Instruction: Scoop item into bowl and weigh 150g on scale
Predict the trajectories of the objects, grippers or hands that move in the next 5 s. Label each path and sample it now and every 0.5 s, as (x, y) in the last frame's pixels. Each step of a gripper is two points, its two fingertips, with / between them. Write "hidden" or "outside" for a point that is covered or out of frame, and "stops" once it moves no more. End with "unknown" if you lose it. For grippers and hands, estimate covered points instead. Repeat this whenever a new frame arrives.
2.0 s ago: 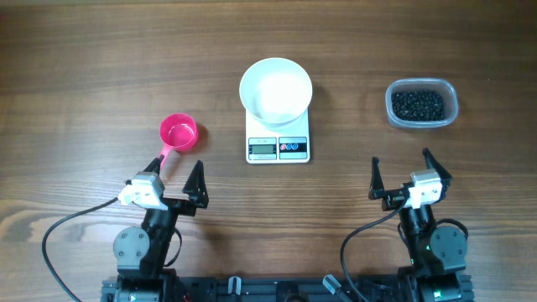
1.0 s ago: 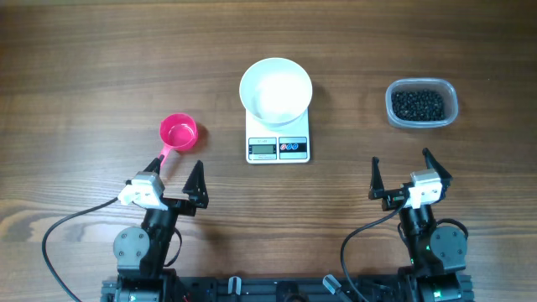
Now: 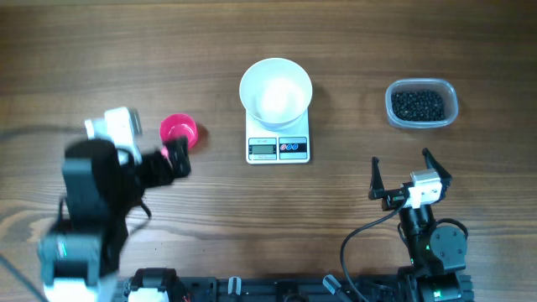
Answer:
pink measuring scoop: (176, 138) (176, 138) (176, 138) (176, 138) (176, 138) (177, 137) (176, 134) (177, 130) (203, 86) (276, 122) (275, 124)
robot's left gripper: (140, 147)/(186, 139) (139, 124)/(183, 113) (142, 161)/(185, 152) (142, 144)/(183, 155) (149, 155)/(183, 162) (158, 146)/(180, 151) (165, 148)/(177, 150) (171, 148)/(175, 148) (217, 109)/(220, 105) (285, 141)/(289, 136) (289, 137)/(292, 132)
robot's right gripper: (374, 158)/(422, 149) (374, 158)/(422, 149) (374, 158)/(422, 149) (374, 158)/(422, 149) (374, 158)/(422, 149) (374, 158)/(422, 149) (374, 158)/(422, 149) (374, 158)/(422, 149) (374, 158)/(422, 149) (356, 168)/(360, 170) (344, 181)/(347, 180)

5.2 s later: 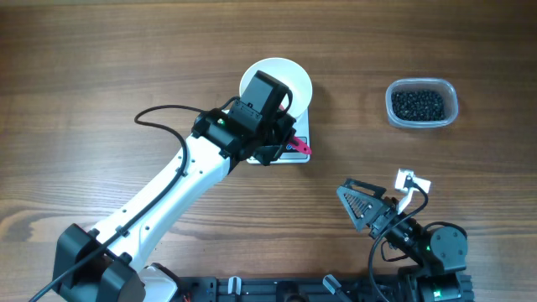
pink measuring scoop: (275, 125) (274, 125) (273, 125) (272, 127) (272, 127) (275, 125) (279, 120) (281, 117) (282, 118) (283, 118) (360, 124)
robot's left gripper: (289, 137)/(292, 133) (287, 137)/(290, 133) (284, 139)/(287, 134) (282, 141)/(285, 137) (281, 144)/(284, 139) (282, 144)/(286, 140) (298, 138)/(301, 134) (296, 137)/(299, 133) (297, 138)/(300, 134) (288, 151)/(317, 117) (209, 158)/(251, 140)
robot's right gripper: (339, 189)/(346, 181) (333, 193)/(344, 185) (347, 172)/(332, 201) (351, 169)/(332, 200) (351, 169)/(336, 196) (339, 187)/(339, 183) (294, 160)/(311, 152) (292, 141)/(302, 138) (295, 141)/(299, 140) (298, 142)/(298, 142) (370, 140)/(371, 140)

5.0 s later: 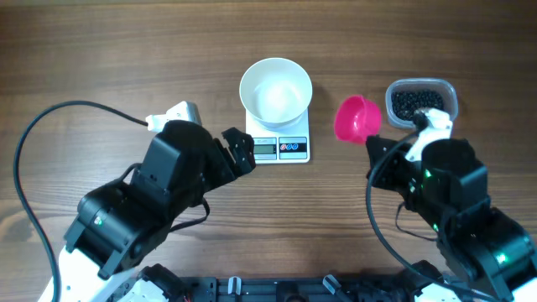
pink measuring scoop: (360, 124) (391, 139) (390, 128) (392, 125) (392, 125) (392, 125) (377, 130) (358, 136) (353, 138) (367, 138) (368, 140)
robot's left gripper: (209, 158)/(251, 140) (240, 144)/(240, 144) (280, 143)/(280, 143) (285, 147)/(285, 147) (284, 147)/(284, 147) (280, 149)/(280, 149) (275, 128)/(275, 128) (269, 138)/(269, 138) (261, 150)/(261, 150) (253, 100)/(253, 101) (265, 106)/(265, 106)
robot's right gripper: (370, 140)/(371, 140) (395, 156)/(396, 156) (393, 144)/(394, 145) (393, 141)/(394, 142) (393, 141)/(394, 141) (393, 141)/(394, 141) (393, 142)/(394, 142) (368, 152)/(368, 152) (364, 154)/(364, 154) (374, 152)/(375, 152) (375, 155)/(376, 155)

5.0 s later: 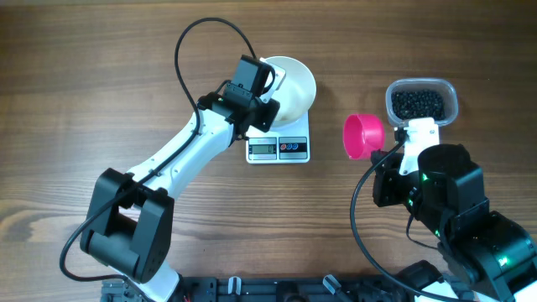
pink measuring scoop: (368, 140) (368, 140) (370, 147) (371, 150) (390, 107) hidden hidden (426, 104) stops
robot's left gripper: (265, 106)/(265, 106) (265, 99)/(266, 99) (239, 152)/(239, 152) (234, 125)/(255, 138) (225, 120)/(264, 144) stops
robot's right gripper: (375, 155)/(376, 155) (375, 155)/(376, 155) (376, 161)/(377, 160) (377, 163)/(378, 163) (393, 119)/(394, 118) (433, 77)/(434, 77) (425, 81)/(426, 81) (423, 97)/(424, 97) (405, 108)/(406, 108) (418, 112)/(419, 111) (410, 114)/(411, 114)

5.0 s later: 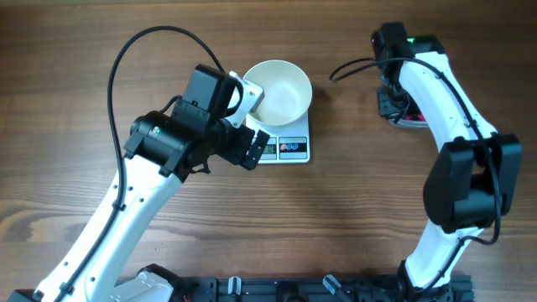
pink measuring scoop: (423, 102) (419, 103) (419, 102) (425, 101) (425, 101) (425, 102) (428, 102) (433, 102) (440, 101) (409, 83) (338, 67)
portion of black beans: hidden hidden hidden (406, 102) (407, 102) (408, 102) (413, 101) (419, 101) (427, 99) (395, 83) (327, 69)
robot's right gripper: (410, 114)/(411, 114) (396, 119)/(397, 119) (399, 113)/(400, 113) (412, 106)/(413, 107) (420, 108)/(420, 108) (425, 109)/(426, 109) (439, 108)/(439, 109) (447, 106)/(447, 106) (462, 107)/(462, 108) (446, 96)/(446, 97) (362, 75)/(362, 75)

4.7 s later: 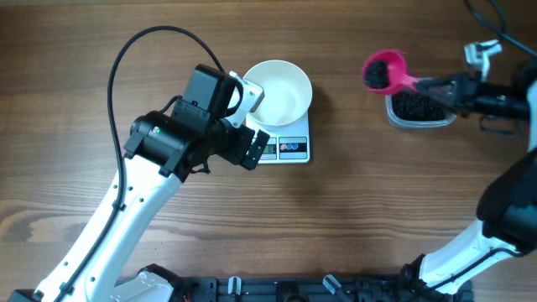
pink measuring scoop: (391, 74) (302, 63) (290, 74) (294, 78) (294, 81) (289, 82) (289, 80) (292, 78) (294, 81) (290, 72) (288, 68)
portion of black beans: (377, 74) (294, 66) (281, 78) (285, 82) (286, 86) (281, 91) (279, 95) (278, 101) stops
robot's right gripper: (416, 85)/(416, 85) (332, 68)/(332, 68) (316, 72)/(316, 72) (314, 80)/(314, 80) (302, 80)/(302, 80) (298, 83)/(299, 82) (300, 77)/(301, 77) (301, 82)/(302, 82) (302, 86)/(303, 85) (298, 75)/(299, 75) (299, 75)/(300, 74)

